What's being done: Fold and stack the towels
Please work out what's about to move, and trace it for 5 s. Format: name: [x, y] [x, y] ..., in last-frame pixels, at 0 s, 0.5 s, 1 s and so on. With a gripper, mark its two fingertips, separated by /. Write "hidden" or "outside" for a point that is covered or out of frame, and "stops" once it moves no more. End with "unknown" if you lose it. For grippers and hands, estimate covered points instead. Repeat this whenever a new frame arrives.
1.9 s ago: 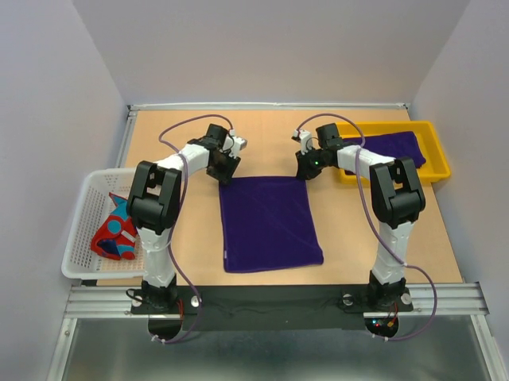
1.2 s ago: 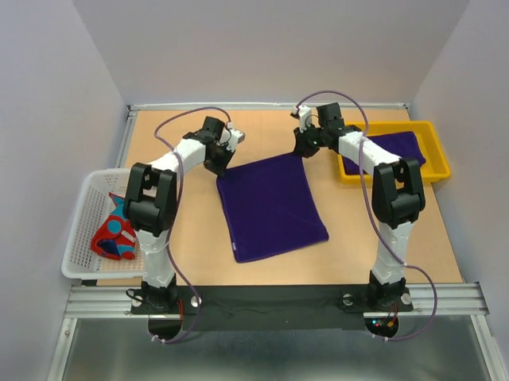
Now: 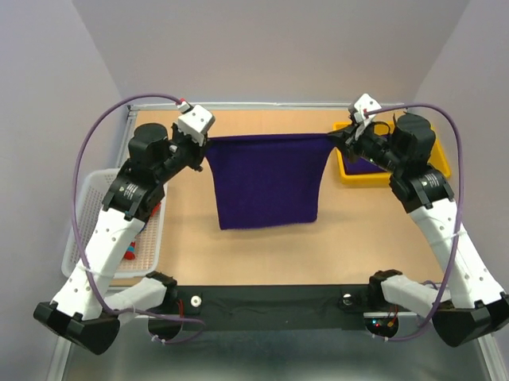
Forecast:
purple towel: [268, 179] [268, 197] [266, 187] [266, 197] [266, 205] [266, 206] stops
robot's left gripper: [210, 139]/[211, 140] [222, 158]/[223, 158] [222, 146]/[223, 146] [220, 166]/[221, 167] [222, 188]/[223, 188] [223, 198]/[224, 198] [222, 198]/[223, 198] [225, 205]/[226, 205] [212, 207]/[230, 206] [230, 186]/[247, 184] [233, 228]/[241, 226]
robot's right gripper: [330, 132]/[330, 132] [308, 153]/[309, 153] [307, 143]/[307, 143] [309, 162]/[309, 162] [311, 186]/[311, 186] [309, 194]/[310, 194] [311, 192]/[311, 192] [312, 198]/[312, 198] [307, 206]/[315, 207] [303, 192]/[310, 193] [302, 226]/[310, 227]

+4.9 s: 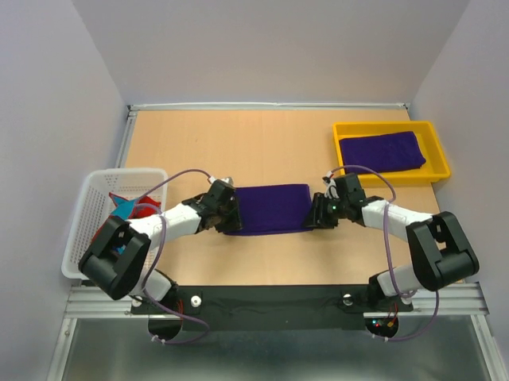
purple towel: [268, 210] [268, 211] [268, 211] [268, 211] [265, 212] [266, 215] [266, 217] [263, 215] [259, 215] stops
robot's left gripper: [234, 228]/[242, 226] [223, 221]/[239, 216] [219, 226]/[229, 223] [224, 228]/[224, 227] [219, 226]/[219, 226] [211, 230]/[223, 224] [237, 206]/[248, 203] [232, 223]/[239, 220] [239, 207]/[264, 208] [286, 230]/[301, 240] [288, 236]/[298, 243]
robot's right gripper: [301, 224]/[309, 226] [308, 217]/[317, 218] [312, 223]/[318, 224] [312, 226]/[314, 226] [310, 221]/[310, 221] [310, 230]/[314, 231] [305, 219]/[308, 220] [308, 235]/[312, 236] [314, 211]/[336, 214] [320, 218]/[343, 223] [319, 220]/[341, 226]

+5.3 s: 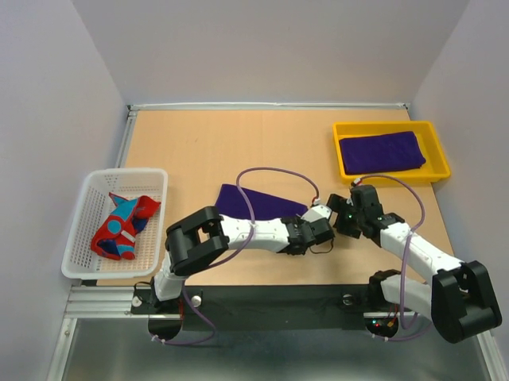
purple towel: [259, 217] [255, 215] [255, 214] [256, 215] [257, 212] [281, 191] [317, 163] [342, 156] [361, 154] [366, 152] [372, 150]
robot's left gripper: [293, 239]/[293, 239] [292, 230]/[292, 230] [294, 229]/[294, 229] [296, 230]/[296, 230] [287, 220]/[304, 226] [222, 169]/[248, 170] [204, 180]/[230, 181] [204, 180]/[229, 181] [204, 185]/[229, 185] stops
robot's right gripper: [314, 222]/[335, 229] [302, 215]/[313, 229] [295, 210]/[303, 227] [284, 210]/[290, 221] [285, 214]/[285, 215] [305, 180]/[306, 180] [345, 145]/[345, 145] [378, 142]/[379, 142] [388, 138]/[389, 138] [397, 135]/[397, 135] [403, 135]/[404, 135]

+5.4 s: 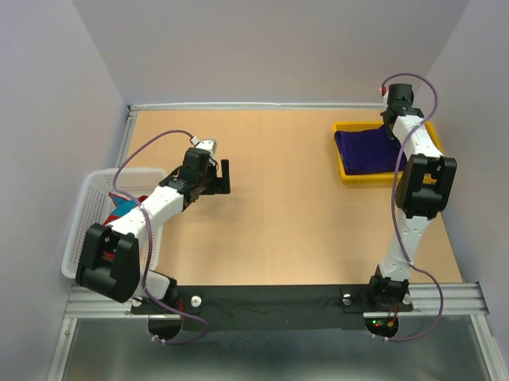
robot's left gripper: [203, 185]/[229, 185] [203, 185]/[229, 185] [203, 185]/[229, 185] [203, 185]/[229, 185] [203, 185]/[229, 185] [203, 185]/[229, 185] [201, 180]/[227, 181] [199, 179]/[225, 179] [199, 178]/[225, 179] [199, 177]/[225, 178] [195, 176]/[221, 176]
robot's right gripper: [406, 135]/[406, 134] [407, 134]/[407, 134] [409, 134]/[409, 133] [412, 132]/[412, 131] [407, 140]/[411, 140] [423, 147]/[445, 149] [383, 130]/[394, 133] [353, 163]/[355, 164] [341, 168]/[344, 169] [352, 120]/[355, 121] [338, 137]/[341, 138]

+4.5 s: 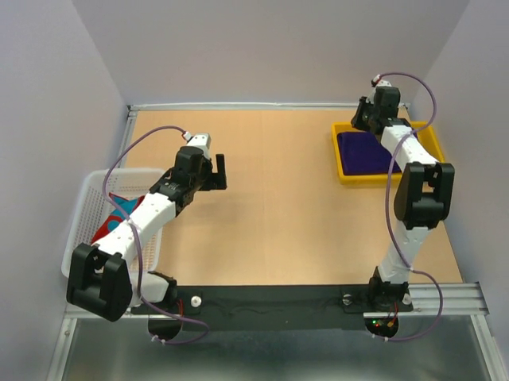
red and blue patterned towel: [122, 227] [122, 227] [122, 227] [124, 226] [141, 186] [214, 183] [267, 203] [267, 218] [267, 223] [266, 224] [258, 218]
robot's left gripper: [198, 177]/[225, 177] [194, 176]/[221, 176] [143, 179]/[169, 166] [104, 219]/[122, 200] [121, 177]/[121, 177] [231, 95]/[231, 95] [243, 227]/[266, 231] [243, 224]/[264, 223] [246, 198]/[265, 196] [243, 194]/[258, 193] [227, 181]/[230, 180]
robot's right gripper: [351, 120]/[354, 121] [338, 137]/[342, 137] [349, 115]/[373, 118] [317, 171]/[338, 172] [319, 168]/[341, 167] [324, 162]/[346, 160] [320, 174]/[341, 172] [292, 221]/[308, 215] [290, 232]/[305, 227] [292, 239]/[301, 236] [306, 245]/[306, 245]

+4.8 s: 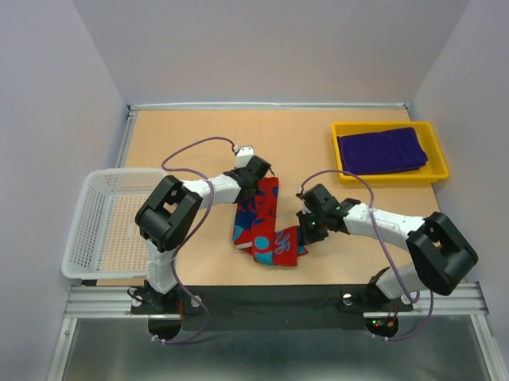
red and blue patterned towel: [264, 225] [252, 211] [247, 203] [247, 203] [247, 203] [247, 202] [244, 202] [248, 180] [252, 155] [254, 140] [245, 147]
robot's left gripper: [244, 188]/[247, 188] [209, 177]/[213, 176] [203, 165]/[218, 158] [207, 172]/[220, 167] [209, 167]/[221, 163] [214, 164]/[215, 164] [213, 160]/[213, 160] [211, 127]/[211, 127] [218, 64]/[218, 64] [199, 120]/[199, 120] [196, 144]/[196, 144]
robot's right gripper: [301, 243]/[301, 243] [309, 247]/[309, 247] [303, 244]/[313, 243] [298, 240]/[308, 237] [298, 245]/[308, 241] [296, 250]/[305, 246] [293, 259]/[301, 254] [295, 228]/[295, 228] [338, 145]/[338, 145] [319, 180]/[328, 178] [289, 165]/[298, 162]

